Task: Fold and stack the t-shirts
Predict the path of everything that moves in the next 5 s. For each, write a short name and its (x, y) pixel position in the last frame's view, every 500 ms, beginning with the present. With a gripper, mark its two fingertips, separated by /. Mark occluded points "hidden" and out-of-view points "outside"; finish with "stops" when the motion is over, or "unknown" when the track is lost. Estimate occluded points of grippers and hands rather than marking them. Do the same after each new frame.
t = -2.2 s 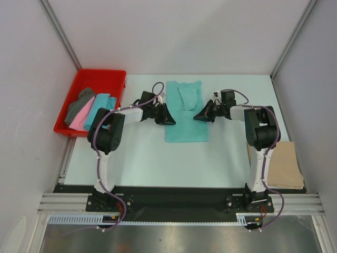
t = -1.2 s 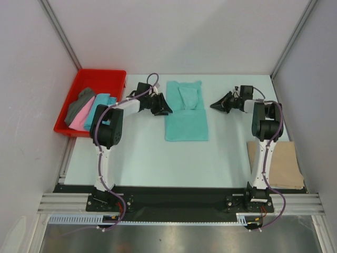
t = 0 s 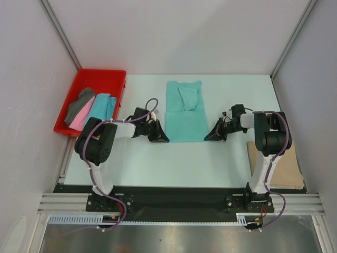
robot's left gripper: (168, 141)/(169, 141) (160, 144)/(167, 141) (164, 144)/(168, 140) (165, 142)/(169, 137) stops
robot's right gripper: (205, 139)/(205, 139) (212, 140)/(215, 143) (210, 140)/(213, 144) (210, 140)/(213, 143) (209, 141)/(212, 144) (207, 140)/(211, 144) (206, 139)/(210, 144) (206, 139)/(208, 142) stops

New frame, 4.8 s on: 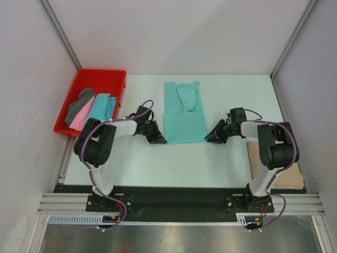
teal t-shirt: (184, 113) (184, 113) (185, 119) (186, 129) (185, 125) (185, 119) (185, 111) (184, 105) (182, 99) (181, 98) (184, 102)
robot's left gripper: (166, 143)/(166, 143) (166, 143)/(166, 143) (166, 144)/(166, 144) (166, 162)/(166, 162) (169, 157)/(169, 157) (166, 134)/(166, 134) (166, 112)/(166, 112) (162, 103)/(162, 103) (161, 95)/(161, 95) (160, 95)/(160, 95) (177, 118)/(177, 118)
robot's right gripper: (206, 138)/(208, 140) (205, 137)/(208, 140) (207, 140)/(207, 140) (211, 159)/(211, 159) (211, 155)/(211, 155) (205, 128)/(205, 128) (203, 106)/(203, 106) (196, 90)/(196, 90) (192, 82)/(192, 82) (190, 87)/(190, 87) (204, 100)/(204, 100)

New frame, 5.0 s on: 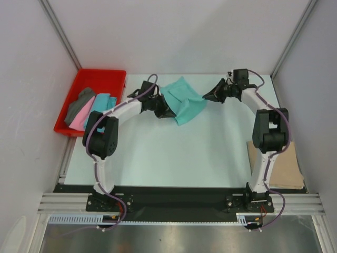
teal t-shirt: (183, 101) (190, 120) (192, 140) stops
robot's left gripper: (175, 116)/(175, 116) (173, 143)/(173, 143) (153, 169)/(164, 167) (162, 139)/(173, 139) (165, 139)/(176, 139) (168, 143)/(177, 143) (176, 142)/(176, 142) (180, 134)/(180, 134) (175, 137)/(175, 137) (164, 129)/(172, 130) (176, 152)/(176, 152)
robot's right gripper: (203, 98)/(203, 98) (213, 140)/(213, 140) (212, 170)/(218, 175) (211, 135)/(217, 137) (211, 137)/(217, 139) (212, 141)/(217, 142) (210, 141)/(210, 141) (207, 133)/(207, 133) (210, 137)/(210, 137) (213, 134)/(219, 136) (206, 155)/(206, 155)

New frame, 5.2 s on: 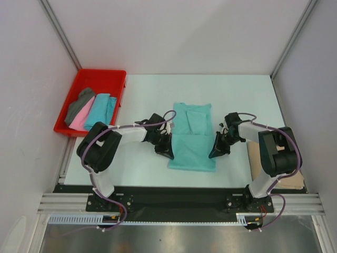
robot's left gripper: (174, 158)/(174, 158) (177, 152)/(178, 152) (178, 164)/(178, 164) (181, 163)/(181, 163) (178, 169)/(178, 169) (178, 151)/(180, 151) (176, 139)/(177, 139) (159, 136)/(169, 136) (156, 169)/(167, 168) (163, 169)/(172, 165) (167, 170)/(174, 166)
robot's right gripper: (210, 157)/(210, 157) (200, 152)/(200, 152) (200, 169)/(200, 169) (197, 164)/(197, 164) (208, 172)/(208, 172) (212, 145)/(212, 145) (211, 139)/(211, 139) (222, 134)/(226, 137) (211, 164)/(218, 169) (210, 169)/(216, 173) (210, 169)/(214, 173)

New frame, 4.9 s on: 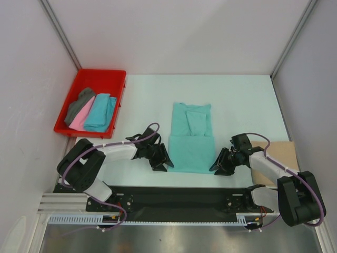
teal t-shirt: (192, 139) (192, 139) (192, 139) (192, 139) (192, 139) (191, 141) (189, 142) (189, 135) (188, 129) (187, 122) (187, 117)
robot's left gripper: (167, 170)/(173, 166) (167, 170)/(175, 165) (168, 169)/(177, 163) (167, 167)/(176, 163) (172, 166)/(180, 162) (175, 165)/(175, 165) (170, 173)/(170, 173) (172, 166)/(172, 166) (171, 154)/(171, 154) (172, 133)/(172, 133) (176, 116)/(176, 116)
robot's right gripper: (210, 170)/(215, 173) (209, 167)/(215, 172) (209, 165)/(215, 169) (209, 165)/(216, 168) (207, 164)/(213, 167) (209, 165)/(209, 165) (208, 173)/(208, 173) (207, 168)/(207, 168) (205, 152)/(205, 152) (202, 134)/(202, 134) (202, 118)/(202, 118)

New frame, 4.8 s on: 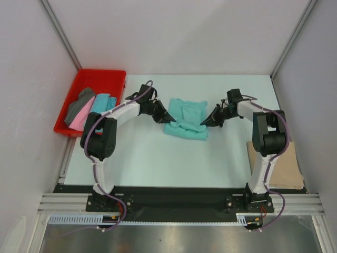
teal t-shirt: (187, 119) (186, 114) (186, 113) (186, 112) stops
robot's left gripper: (175, 121)/(175, 121) (175, 111)/(176, 110) (176, 106)/(176, 105) (165, 94)/(172, 89) (177, 101)/(179, 100) (181, 104)/(182, 103) (170, 91)/(176, 88) (166, 98)/(172, 97) (167, 96)/(170, 95) (171, 89)/(171, 88) (200, 104)/(200, 104)
robot's right gripper: (202, 125)/(202, 125) (201, 112)/(201, 112) (200, 105)/(200, 106) (207, 96)/(211, 102) (198, 101)/(198, 102) (197, 101)/(197, 101) (202, 92)/(206, 96) (203, 98)/(206, 100) (204, 94)/(207, 96) (206, 95)/(210, 97) (197, 109)/(197, 109)

